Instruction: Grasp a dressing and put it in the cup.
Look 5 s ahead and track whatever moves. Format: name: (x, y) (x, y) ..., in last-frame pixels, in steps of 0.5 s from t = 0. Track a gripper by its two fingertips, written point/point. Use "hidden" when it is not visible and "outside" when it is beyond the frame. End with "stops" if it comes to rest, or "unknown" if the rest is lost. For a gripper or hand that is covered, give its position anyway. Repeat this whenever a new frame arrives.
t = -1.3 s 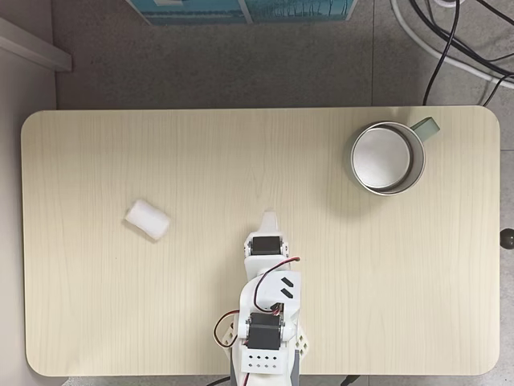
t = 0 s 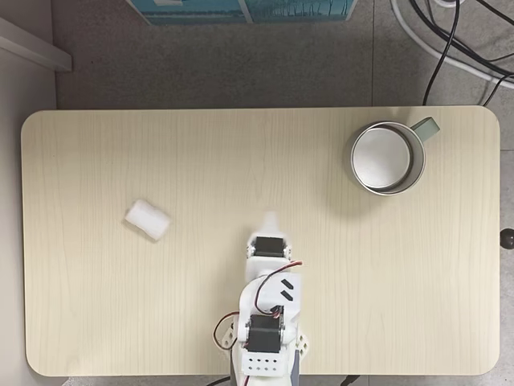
white robot gripper: (271, 211)/(271, 212) (216, 184)/(224, 228) (141, 180)/(157, 236) (144, 182)/(155, 234) (147, 183)/(153, 232) (152, 186)/(154, 230) (164, 194)/(167, 229) (177, 202)/(180, 227) (202, 205)/(205, 221) (275, 186)/(276, 202) (347, 166)/(346, 182)

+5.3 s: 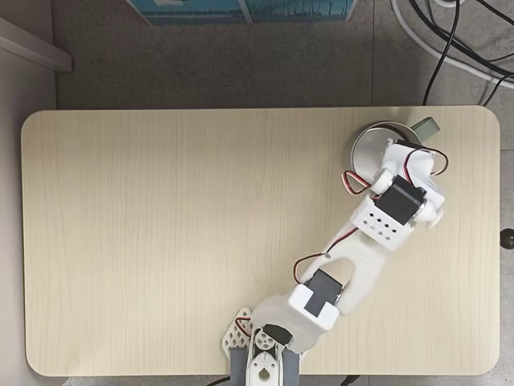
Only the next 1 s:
white robot gripper: (391, 154)/(389, 170) (389, 146)/(384, 173) (386, 138)/(380, 175)

